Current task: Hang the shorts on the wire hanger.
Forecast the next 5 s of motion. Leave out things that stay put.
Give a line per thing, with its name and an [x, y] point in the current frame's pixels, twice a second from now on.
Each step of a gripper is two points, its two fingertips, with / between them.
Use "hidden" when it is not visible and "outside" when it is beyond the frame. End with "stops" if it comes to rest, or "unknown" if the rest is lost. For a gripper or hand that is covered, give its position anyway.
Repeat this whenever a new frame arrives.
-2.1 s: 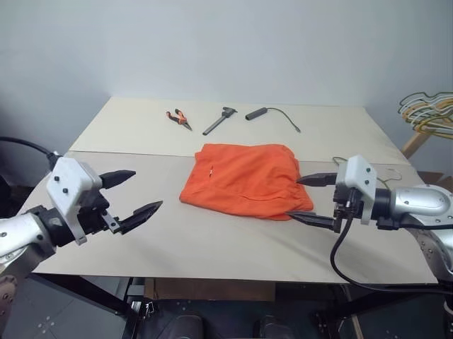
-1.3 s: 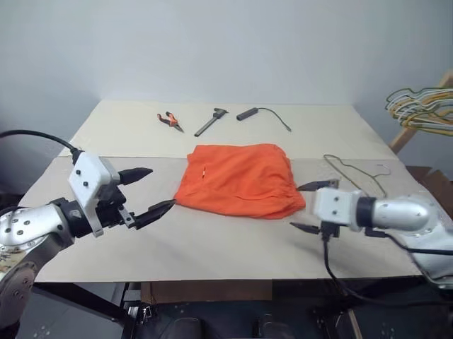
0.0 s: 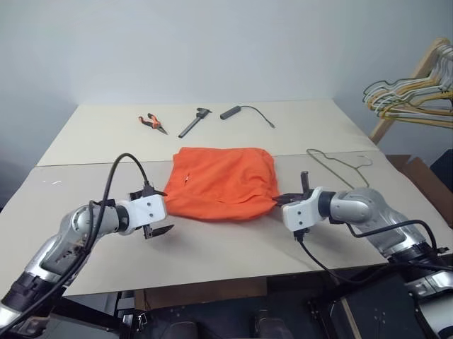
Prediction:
orange shorts: [223, 184] [220, 192] [214, 200] [207, 86] [214, 120] [200, 191] [200, 201] [200, 210] [195, 215] [189, 216] [194, 212]
olive green wire hanger: [341, 168] [337, 167] [332, 165] [328, 159] [317, 157] [311, 161] [320, 163] [328, 165] [326, 164] [322, 160] [330, 157]
left gripper: [168, 195]/[175, 225] [162, 202]/[166, 220] [149, 213]/[149, 215] [135, 17]/[138, 20] [148, 110]/[149, 113] [148, 239]/[149, 246] [153, 217]/[156, 241] [159, 195]/[164, 237] [182, 181]/[190, 222] [185, 185]/[192, 226] [184, 191]/[192, 232]
right gripper: [272, 198]/[273, 201] [276, 204]/[276, 207] [280, 209]/[281, 213] [280, 40]/[280, 44] [279, 121]/[278, 125] [266, 190]/[265, 194] [303, 177]/[291, 191] [339, 165]/[317, 188] [357, 160]/[337, 170] [355, 160]/[337, 171] [356, 162]/[342, 170]

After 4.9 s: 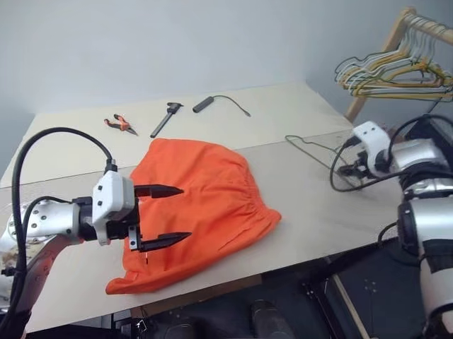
orange shorts: [192, 213] [202, 207] [211, 203] [212, 202] [208, 202] [206, 202] [211, 200] [214, 198] stops
olive green wire hanger: [328, 157] [342, 156] [357, 158] [358, 158] [355, 155] [354, 154] [360, 155] [365, 155] [369, 156] [372, 157] [367, 156]
left gripper: [184, 191]/[192, 233] [183, 190]/[193, 232] [180, 197]/[191, 240] [178, 198]/[189, 241] [186, 193]/[196, 236] [189, 194]/[198, 236] [181, 196]/[192, 240] [177, 198]/[189, 243] [174, 192]/[188, 237] [177, 191]/[190, 235] [183, 186]/[194, 231]
right gripper: [353, 162]/[338, 170] [365, 162]/[357, 170] [373, 167]/[367, 175] [378, 170]/[369, 178] [392, 162]/[381, 171] [399, 161]/[386, 169] [389, 166]/[380, 174] [390, 171]/[381, 179] [388, 177]/[380, 186] [389, 162]/[377, 168] [386, 155]/[378, 160]

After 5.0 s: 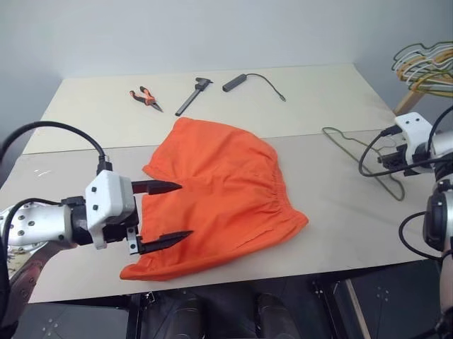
orange shorts: [215, 198] [210, 199] [206, 196] [204, 193] [204, 192] [211, 190] [207, 191] [206, 191] [201, 191] [198, 197] [195, 204]
olive green wire hanger: [367, 156] [360, 154] [363, 146] [363, 140] [366, 145] [370, 176] [369, 183] [366, 183] [357, 182] [333, 166] [303, 146]
left gripper: [183, 186]/[194, 231] [185, 184]/[197, 227] [178, 186]/[191, 227] [180, 186]/[193, 227] [181, 190]/[193, 230] [184, 189]/[197, 229] [191, 179]/[202, 220] [198, 177]/[207, 218] [196, 181]/[205, 222] [193, 159]/[205, 197] [190, 132]/[205, 167]
right gripper: [386, 155]/[378, 160] [380, 158]/[378, 162] [383, 165]/[381, 169] [386, 169]/[384, 174] [389, 180]/[386, 187] [374, 227]/[371, 232] [379, 213]/[376, 219] [382, 215]/[369, 224] [386, 215]/[373, 221] [368, 189]/[358, 194] [347, 156]/[343, 160]

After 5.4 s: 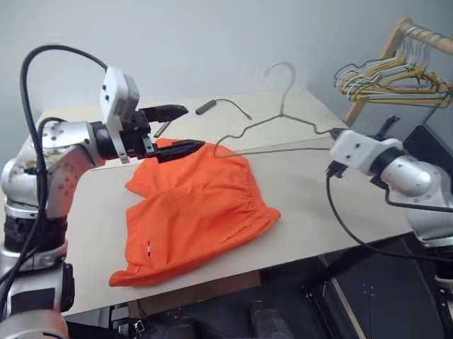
orange shorts: [193, 210] [192, 211] [194, 211] [195, 210] [195, 210] [196, 209] [198, 209] [202, 207] [205, 207] stops
olive green wire hanger: [278, 129] [252, 132] [238, 132] [231, 139] [223, 153] [234, 168] [236, 171] [253, 174] [318, 189] [324, 204] [316, 205]
left gripper: [188, 111]/[205, 143] [193, 132]/[204, 156] [197, 155]/[203, 170] [192, 169]/[194, 176] [181, 179]/[182, 183] [187, 187]/[188, 191] [191, 186]/[192, 193] [182, 173]/[185, 191] [167, 167]/[172, 203] [171, 181]/[174, 220] [172, 184]/[176, 223]
right gripper: [331, 130]/[331, 133] [305, 123]/[304, 126] [291, 118]/[290, 122] [296, 122]/[292, 138] [308, 132]/[299, 167] [291, 159]/[289, 192] [280, 179]/[279, 195] [290, 205]/[288, 208] [332, 234]/[331, 236] [337, 251]/[336, 253] [332, 254]/[331, 256]

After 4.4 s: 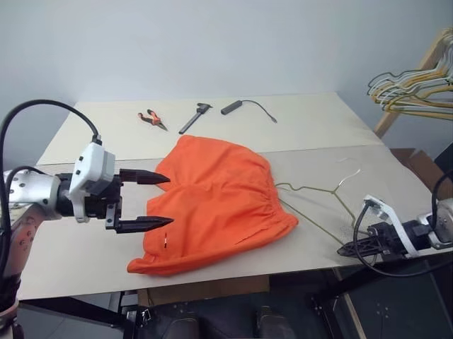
orange shorts: [211, 205] [209, 206] [207, 208] [208, 208] [209, 208] [208, 206] [210, 200] [205, 198] [192, 206] [185, 215] [183, 218]
olive green wire hanger: [326, 204] [318, 205] [310, 206] [300, 196] [288, 189] [280, 181] [277, 154] [252, 136] [217, 140] [205, 146] [200, 147]
left gripper: [171, 181]/[174, 220] [172, 183]/[175, 222] [174, 186]/[176, 225] [173, 186]/[176, 225] [169, 187]/[173, 227] [166, 185]/[170, 225] [169, 179]/[172, 219] [160, 143]/[163, 186] [160, 121]/[159, 164] [167, 144]/[166, 164] [163, 160]/[165, 165]
right gripper: [338, 250]/[337, 253] [333, 253]/[332, 256] [327, 256]/[326, 259] [315, 241]/[314, 243] [302, 229]/[301, 232] [295, 223]/[294, 226] [289, 198]/[289, 201] [275, 177]/[275, 180] [257, 172]/[256, 175] [252, 173]/[252, 176] [292, 164]/[280, 176]

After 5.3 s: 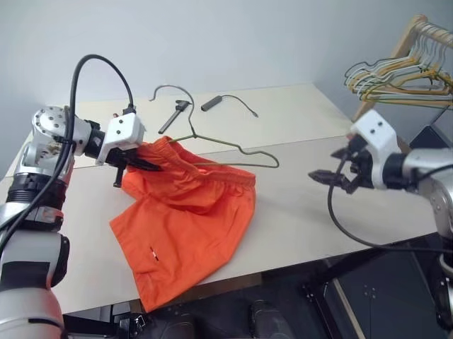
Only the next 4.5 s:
orange shorts: [183, 219] [180, 220] [187, 222] [195, 222] [203, 221] [208, 218] [209, 219] [208, 221] [213, 219] [218, 217]
olive green wire hanger: [197, 146] [199, 141] [186, 157] [181, 175] [190, 186] [194, 181] [197, 182] [198, 180] [214, 183] [219, 178]
left gripper: [160, 165]/[161, 169] [163, 165]/[164, 169] [151, 177]/[152, 181] [147, 190]/[148, 194] [157, 197]/[158, 201] [162, 190]/[163, 194] [164, 188]/[165, 192] [165, 187]/[166, 191] [165, 162]/[165, 186] [155, 166]/[156, 183]
right gripper: [331, 155]/[309, 174] [234, 191]/[233, 196] [243, 192]/[243, 195] [253, 189]/[253, 191] [257, 185]/[255, 191] [278, 168]/[265, 189] [254, 150]/[242, 173] [205, 166]/[201, 172] [213, 173]/[212, 176] [218, 167]/[217, 170]

